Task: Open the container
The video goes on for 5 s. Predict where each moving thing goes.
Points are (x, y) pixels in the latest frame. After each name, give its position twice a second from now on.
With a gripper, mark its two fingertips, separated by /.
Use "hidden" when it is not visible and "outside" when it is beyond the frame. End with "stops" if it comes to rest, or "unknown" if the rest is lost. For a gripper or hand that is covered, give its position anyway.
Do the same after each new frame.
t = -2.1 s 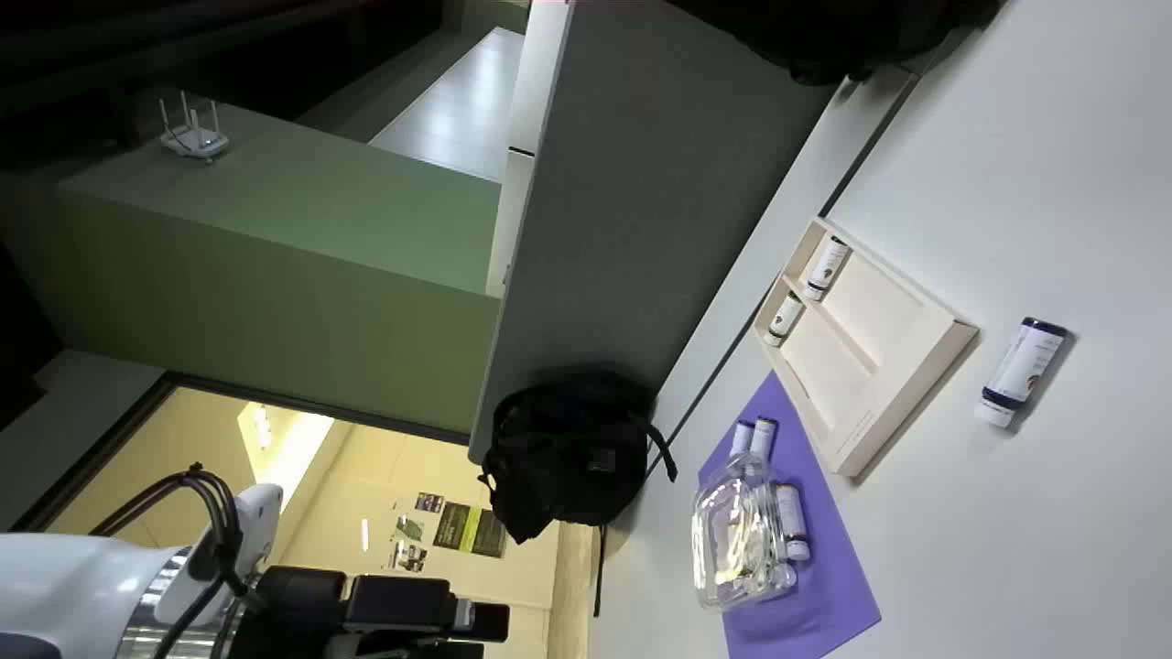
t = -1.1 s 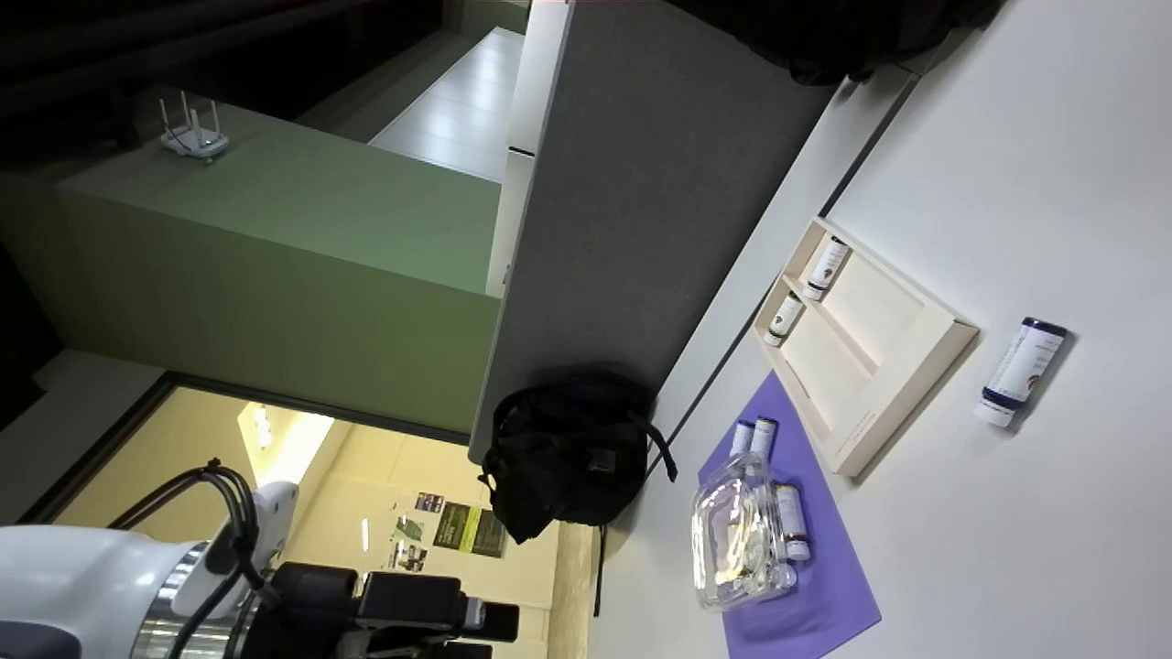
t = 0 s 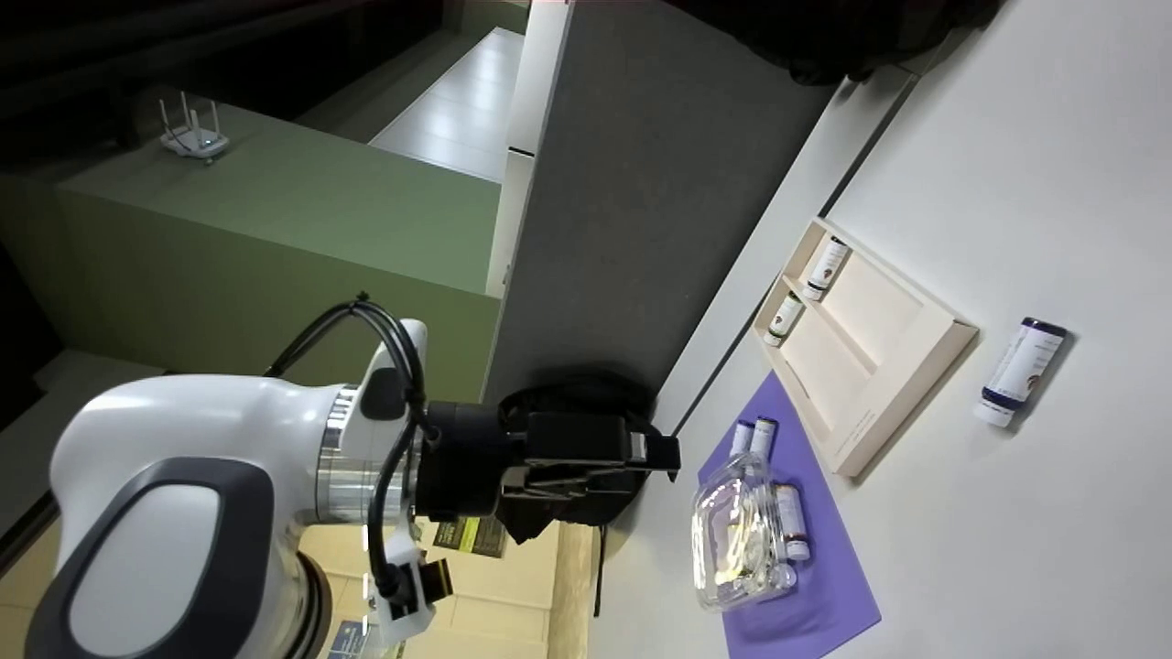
gripper: (673, 448)/(632, 475) (673, 435)/(627, 468) (682, 384)/(630, 423) (759, 532)/(687, 550) (809, 600)/(727, 608) (811, 601)/(728, 608) (813, 593)/(723, 603) (808, 585)/(719, 597) (785, 566)/(700, 587) stops

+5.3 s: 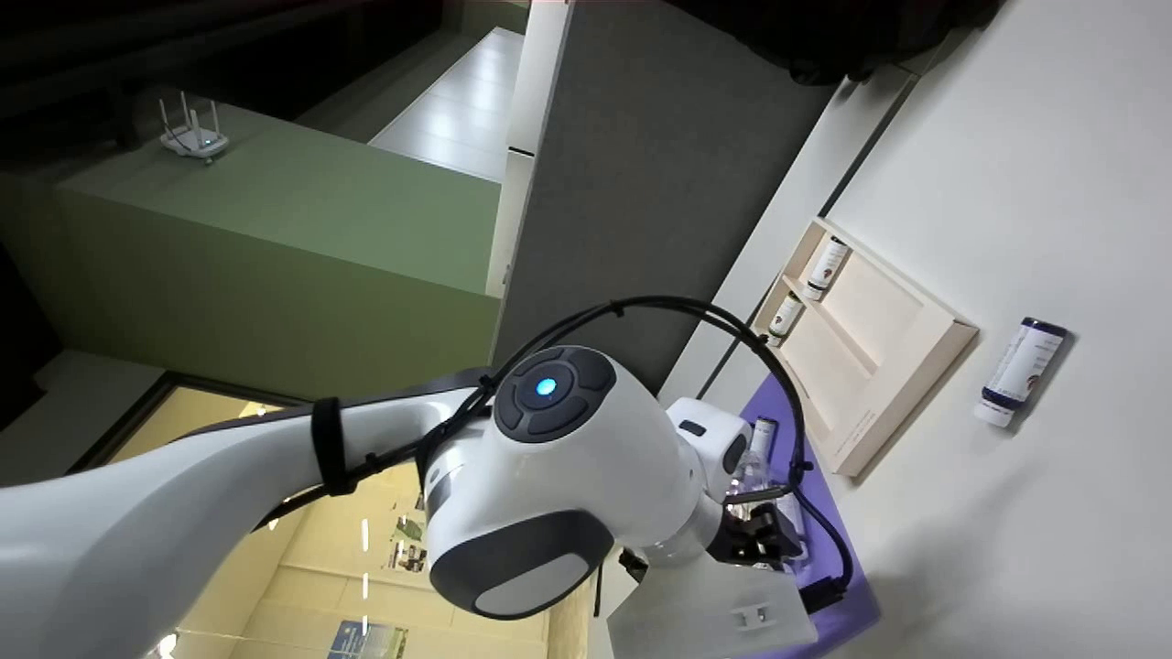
clear plastic container lid: (731, 533) (714, 526) (699, 513) (687, 493) (682, 472) (688, 461) (720, 509) (734, 535) stops
gripper: (777, 564)/(694, 585) (750, 552)/(669, 568) (720, 521)/(641, 538) (691, 496)/(614, 517) (668, 474)/(594, 502) (661, 448)/(589, 481) (677, 399)/(616, 446) (708, 467)/(634, 496) (800, 542)/(713, 550) (799, 567)/(712, 570) (786, 571)/(700, 572)

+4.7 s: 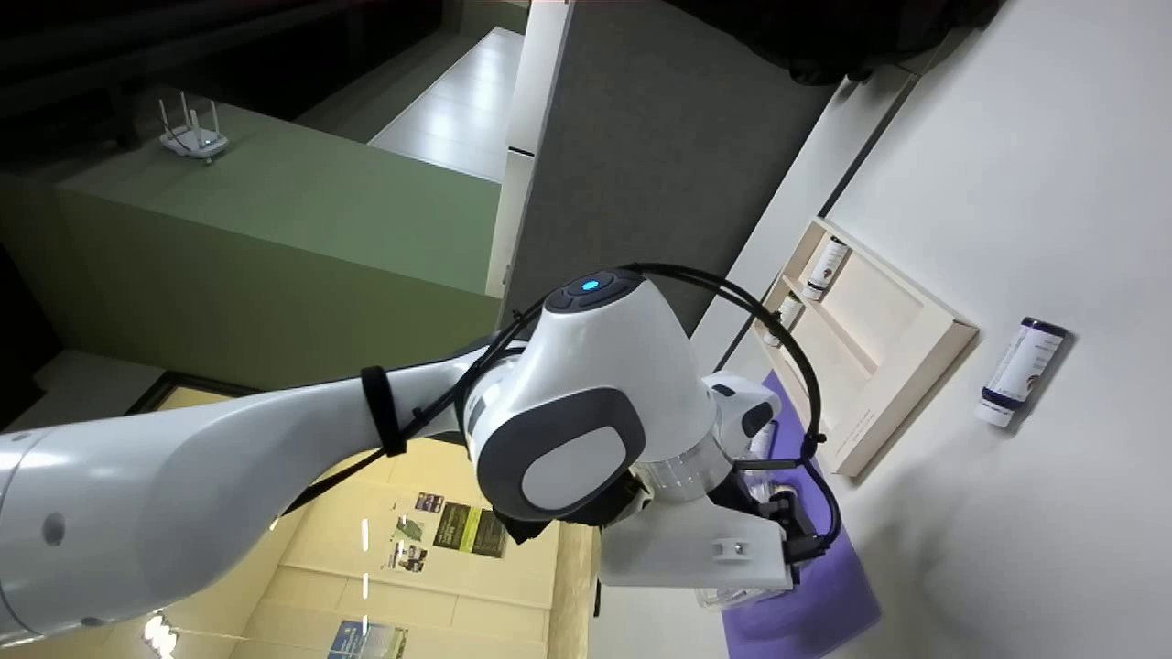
clear plastic container lid: (734, 535) (731, 533) (714, 527) (697, 510) (689, 491) (683, 472) (687, 458) (701, 477) (729, 532) stops
gripper: (795, 574)/(708, 574) (773, 561)/(689, 565) (748, 548)/(665, 556) (722, 536)/(640, 545) (693, 508)/(613, 521) (673, 478)/(595, 496) (661, 458)/(584, 480) (656, 444)/(579, 469) (671, 442)/(594, 466) (756, 504)/(671, 514) (789, 565)/(701, 570)

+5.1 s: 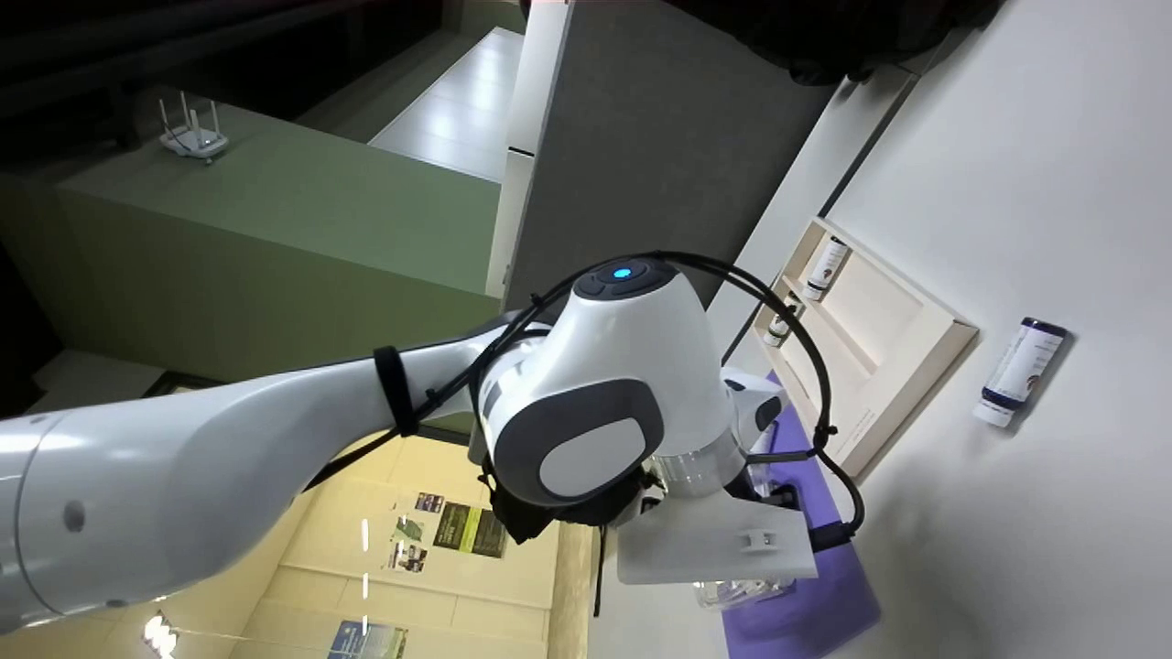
clear plastic container lid: (734, 535) (734, 534) (727, 533) (717, 529) (705, 519) (692, 505) (683, 479) (683, 459) (687, 447) (697, 430) (723, 414)
gripper: (789, 567)/(701, 572) (777, 565)/(690, 575) (759, 560)/(674, 572) (750, 550)/(666, 565) (738, 543)/(654, 557) (711, 519)/(630, 531) (674, 481)/(597, 497) (663, 469)/(586, 486) (662, 462)/(584, 481) (666, 440)/(592, 464) (663, 416)/(594, 445)

